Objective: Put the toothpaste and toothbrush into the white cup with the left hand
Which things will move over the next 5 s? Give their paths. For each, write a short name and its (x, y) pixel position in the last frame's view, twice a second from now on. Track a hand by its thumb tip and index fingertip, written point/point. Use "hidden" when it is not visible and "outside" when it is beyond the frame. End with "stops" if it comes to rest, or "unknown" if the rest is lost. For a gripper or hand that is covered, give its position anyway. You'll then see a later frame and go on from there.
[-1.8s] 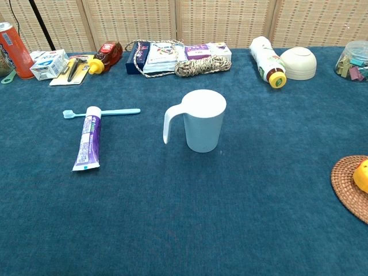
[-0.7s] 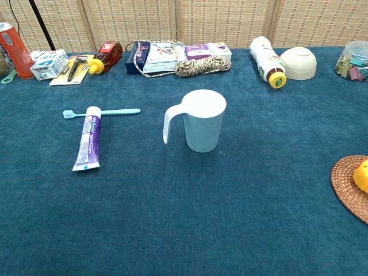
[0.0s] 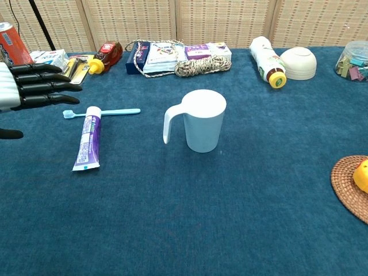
purple toothpaste tube: (90, 139) (90, 139) (90, 139) (88, 138) (81, 109) (66, 37) (117, 7) (152, 37) (195, 62) (200, 70) (204, 95)
silver and black robot left hand: (22, 135)/(78, 102) (57, 146)/(112, 128) (71, 151)/(107, 141) (76, 152)/(98, 145) (68, 121)/(87, 108) (57, 48)/(65, 29) (87, 3)/(104, 2) (143, 36)/(156, 20) (190, 62)/(203, 45) (196, 69)/(207, 53) (192, 77)/(212, 46)

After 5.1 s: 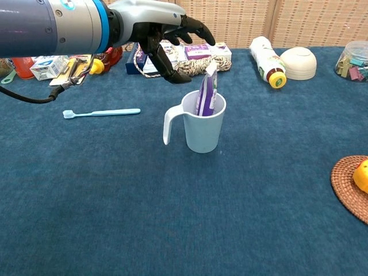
light blue toothbrush: (102, 113) (102, 113) (102, 113) (102, 113) (102, 113) (102, 113) (102, 113) (103, 113) (102, 107) (108, 99) (119, 90)
silver and black robot left hand: (190, 80)/(213, 44) (147, 52)/(170, 7) (87, 83)/(95, 75) (108, 102)/(114, 95) (113, 108)/(119, 101) (118, 112)/(123, 103) (122, 117)/(125, 108) (123, 118)/(125, 110) (121, 111)/(124, 103) (123, 101)/(126, 93) (127, 89)/(131, 80)

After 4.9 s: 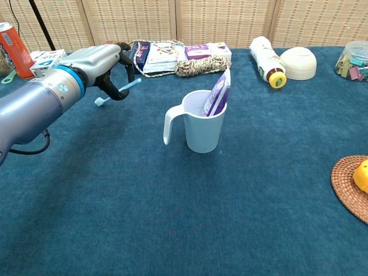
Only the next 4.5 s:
light blue toothbrush: (118, 92) (121, 81) (122, 68) (126, 48) (142, 31) (168, 35) (184, 53) (189, 80) (201, 102) (215, 108)
silver and black robot left hand: (128, 92)/(132, 82) (124, 78)/(128, 69) (122, 63)/(127, 55) (123, 42)/(129, 34) (136, 16)/(143, 10) (163, 23)/(170, 15) (180, 45)/(187, 36) (184, 61)/(194, 46) (154, 35)/(170, 19) outside

